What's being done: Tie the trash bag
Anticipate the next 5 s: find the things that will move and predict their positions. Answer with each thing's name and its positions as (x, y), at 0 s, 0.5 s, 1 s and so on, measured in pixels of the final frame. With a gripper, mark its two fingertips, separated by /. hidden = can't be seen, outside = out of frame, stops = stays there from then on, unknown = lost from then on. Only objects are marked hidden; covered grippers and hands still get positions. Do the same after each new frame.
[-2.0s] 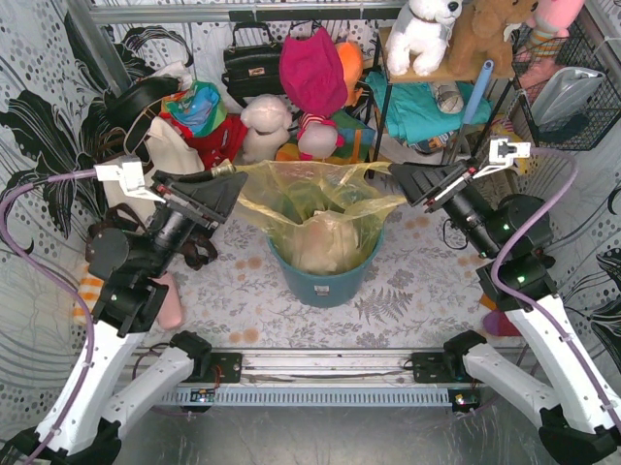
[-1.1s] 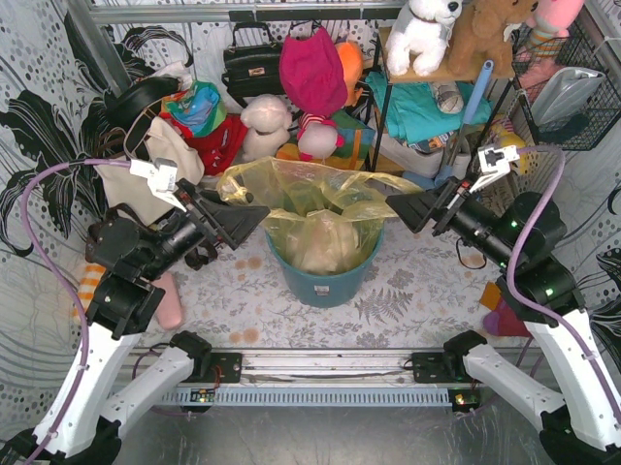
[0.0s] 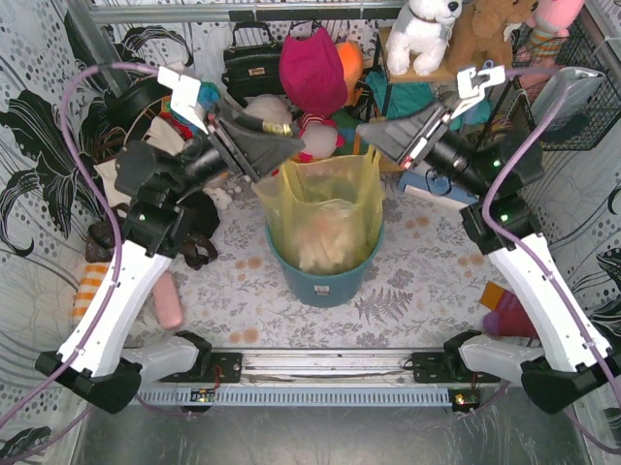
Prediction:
yellow trash bag: (323, 212) (323, 213) (321, 211) (319, 209) (318, 211) (315, 211) (312, 212) (312, 213) (312, 206) stops
robot's left gripper: (295, 127)/(300, 139) (286, 137)/(292, 149) (287, 109)/(292, 116) (290, 164)/(300, 171) (267, 161)/(278, 170) (271, 138)/(271, 138) (272, 146)/(274, 146) (262, 136)/(272, 140) (269, 114)/(269, 114) (267, 122)/(274, 124) (235, 143)/(252, 151)
robot's right gripper: (360, 126)/(362, 125) (365, 134)/(367, 132) (358, 101)/(359, 100) (358, 146)/(362, 145) (359, 144)/(362, 142) (361, 116)/(361, 116) (366, 138)/(366, 138) (354, 124)/(359, 122) (364, 102)/(364, 102) (358, 127)/(358, 127) (362, 133)/(374, 130)

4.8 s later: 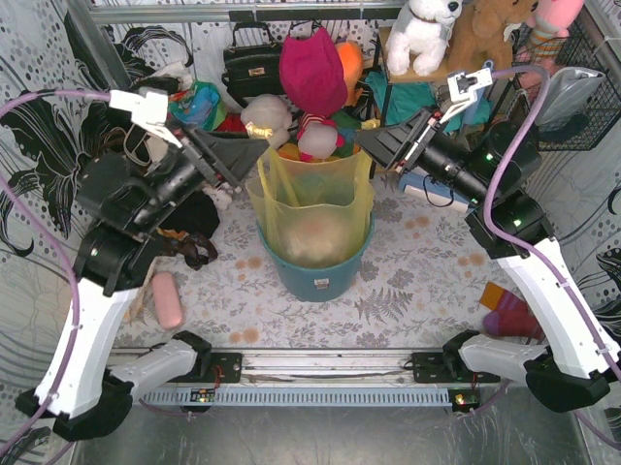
robot's left gripper: (248, 135)/(265, 140) (249, 152)/(261, 163) (336, 186)/(347, 199) (352, 180)/(372, 198) (346, 157)/(369, 174) (348, 157)/(371, 173) (351, 147)/(377, 163) (336, 130)/(370, 151) (349, 128)/(372, 160) (367, 129)/(379, 149) (370, 135)/(372, 137)
robot's right gripper: (356, 133)/(364, 131) (377, 128)/(394, 124) (382, 123)/(398, 121) (374, 121)/(384, 120) (371, 122)/(378, 122) (373, 124)/(374, 124) (373, 120)/(373, 120) (374, 124)/(374, 124) (373, 131)/(373, 131) stops

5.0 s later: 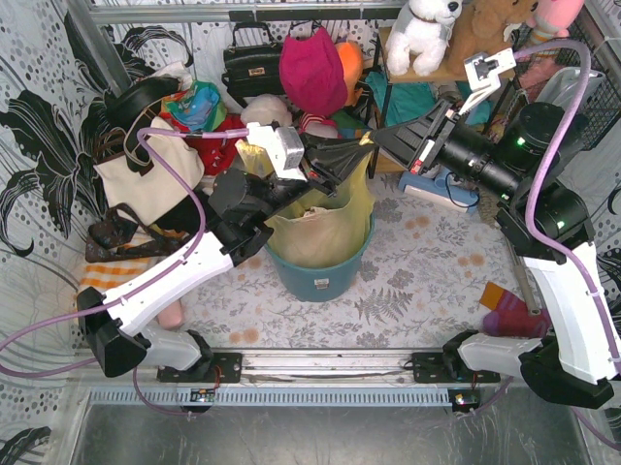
yellow trash bag: (314, 207) (314, 207) (314, 207) (314, 208) (313, 211) (310, 219) stops
robot's left gripper: (371, 136)/(371, 137) (372, 137)/(372, 137) (371, 138)/(371, 138) (366, 130)/(372, 141) (372, 143)/(372, 143) (363, 188)/(363, 188) (366, 204)/(366, 204) (371, 211)/(371, 211) stops
robot's right gripper: (373, 132)/(373, 132) (377, 125)/(380, 124) (370, 128)/(370, 128) (373, 126)/(373, 126) (373, 126)/(375, 125) (335, 119)/(344, 108) (282, 145)/(284, 117) (260, 157)/(257, 124) (253, 165)/(249, 140) (250, 148)/(249, 143) (244, 140)/(244, 140)

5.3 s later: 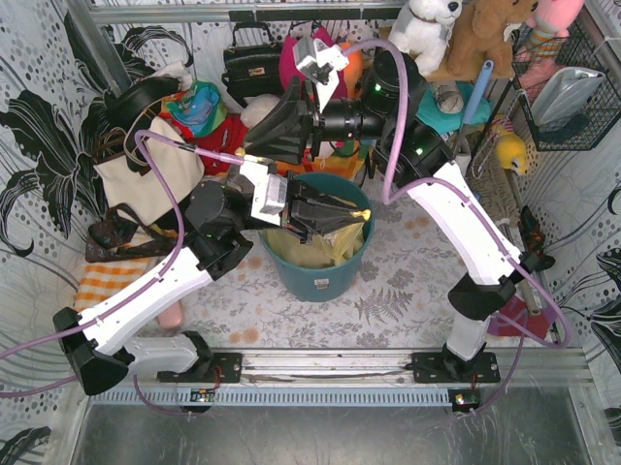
robot's left gripper: (369, 213)/(369, 213) (368, 212)/(368, 212) (369, 210)/(369, 211) (362, 185)/(362, 185) (342, 181)/(342, 181) (329, 177)/(329, 177) (330, 178)/(330, 178) (357, 192)/(357, 192) (367, 188)/(367, 188) (342, 174)/(342, 174) (327, 174)/(327, 174)
robot's right gripper: (249, 147)/(248, 137) (251, 163)/(249, 145) (248, 147)/(248, 147) (259, 130)/(259, 130) (314, 127)/(314, 127) (335, 155)/(335, 155) (340, 169)/(340, 169) (287, 108)/(287, 108) (273, 114)/(273, 114) (311, 118)/(311, 118) (337, 153)/(337, 153)

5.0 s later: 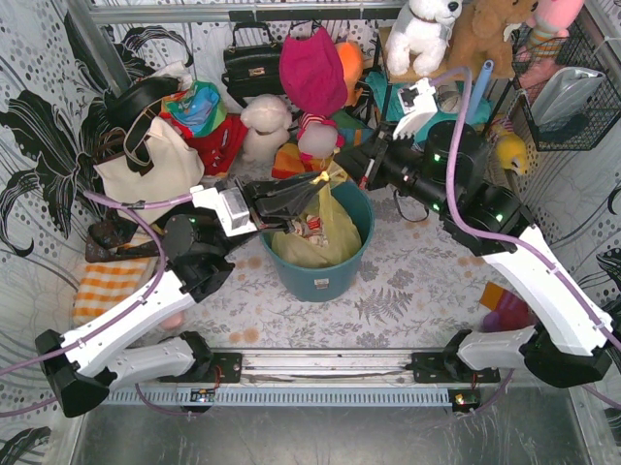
yellow trash bag: (316, 227) (317, 230) (317, 230) (316, 229) (314, 227) (314, 226) (313, 225) (312, 221) (312, 218) stops
robot's left gripper: (327, 174)/(327, 174) (326, 168)/(326, 168) (332, 168)/(332, 168) (333, 167)/(333, 167) (332, 166)/(332, 166) (323, 163)/(323, 163) (320, 164)/(322, 166) (293, 157)/(310, 177) (251, 138)/(279, 155) (272, 142)/(288, 158) (294, 158)/(302, 174)
robot's right gripper: (337, 155)/(337, 155) (349, 181)/(349, 181) (324, 206)/(324, 206) (306, 221)/(306, 221) (301, 218)/(301, 218) (308, 214)/(308, 214) (318, 199)/(318, 199) (324, 187)/(324, 187) (328, 182)/(328, 182) (319, 175)/(319, 175) (318, 173)/(318, 173)

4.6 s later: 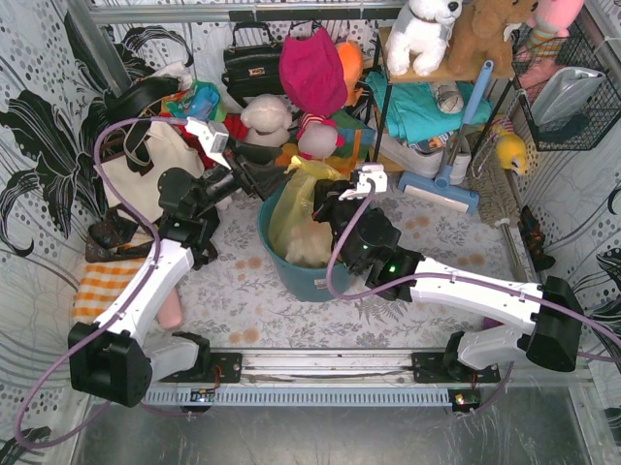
yellow trash bag: (310, 215) (310, 214) (312, 219) (313, 226) (316, 228) (316, 229) (315, 231) (314, 231) (312, 228) stops
robot's left gripper: (279, 147)/(293, 164) (297, 162)/(302, 174) (301, 180)/(301, 181) (308, 208)/(308, 208) (311, 219)/(311, 219) (303, 214)/(305, 220) (285, 203)/(292, 215) (274, 175)/(286, 188) (277, 173)/(289, 185) (285, 175)/(296, 189) (292, 193)/(302, 206)
robot's right gripper: (318, 175)/(318, 175) (318, 172)/(318, 172) (317, 173)/(317, 173) (308, 176)/(308, 176) (304, 176)/(304, 176) (296, 187)/(296, 187) (292, 193)/(292, 193) (292, 194)/(292, 194) (291, 189)/(291, 189) (289, 183)/(289, 183) (290, 179)/(290, 179)

